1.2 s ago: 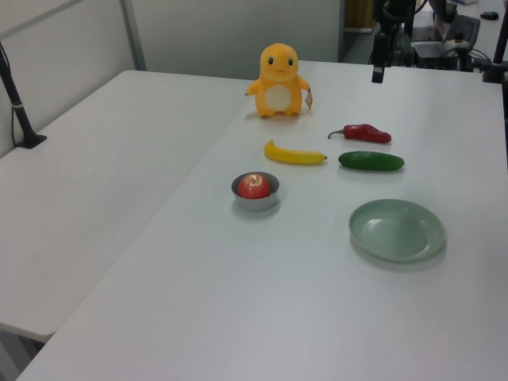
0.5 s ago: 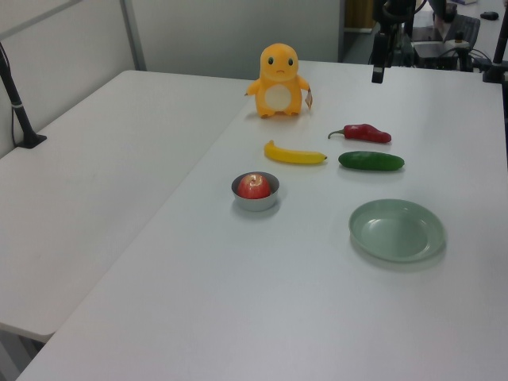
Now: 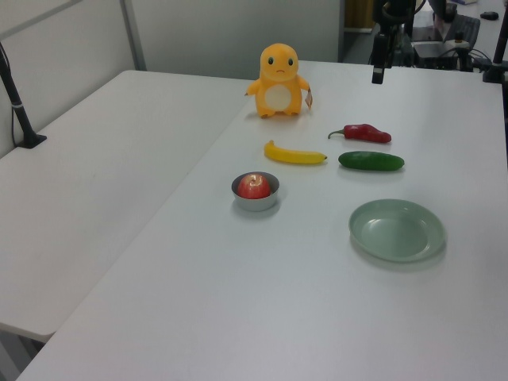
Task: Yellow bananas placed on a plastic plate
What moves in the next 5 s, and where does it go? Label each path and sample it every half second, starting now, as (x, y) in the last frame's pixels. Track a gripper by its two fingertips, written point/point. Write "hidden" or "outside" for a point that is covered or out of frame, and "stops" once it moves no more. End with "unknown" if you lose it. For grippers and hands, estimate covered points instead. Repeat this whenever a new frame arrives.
yellow banana: (294, 156) (294, 156) (294, 156) (294, 156) (294, 156) (294, 156) (294, 156) (294, 156) (292, 156) (293, 145) (315, 124)
gripper: (386, 69)/(376, 83) (374, 74)/(366, 89) (357, 78)/(352, 93) (339, 70)/(331, 85) (312, 86)/(298, 99) (300, 109)/(286, 122) (293, 131)/(279, 144) (290, 142)/(278, 155) (285, 153)/(279, 161) (282, 145)/(278, 150) (303, 121)/(299, 126)

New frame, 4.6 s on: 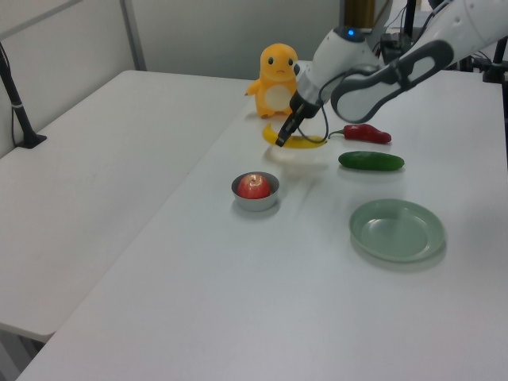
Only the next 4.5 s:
yellow banana: (293, 141) (323, 119) (354, 120) (383, 153) (403, 192) (411, 227) (414, 232) stops
gripper: (284, 139)/(280, 144) (311, 115)/(307, 120) (341, 122)/(336, 128) (370, 157)/(365, 164) (394, 199)/(390, 207) (394, 211)/(389, 222) (396, 196)/(381, 222) (374, 143)/(353, 162) (387, 75)/(360, 87) (402, 52)/(383, 63)

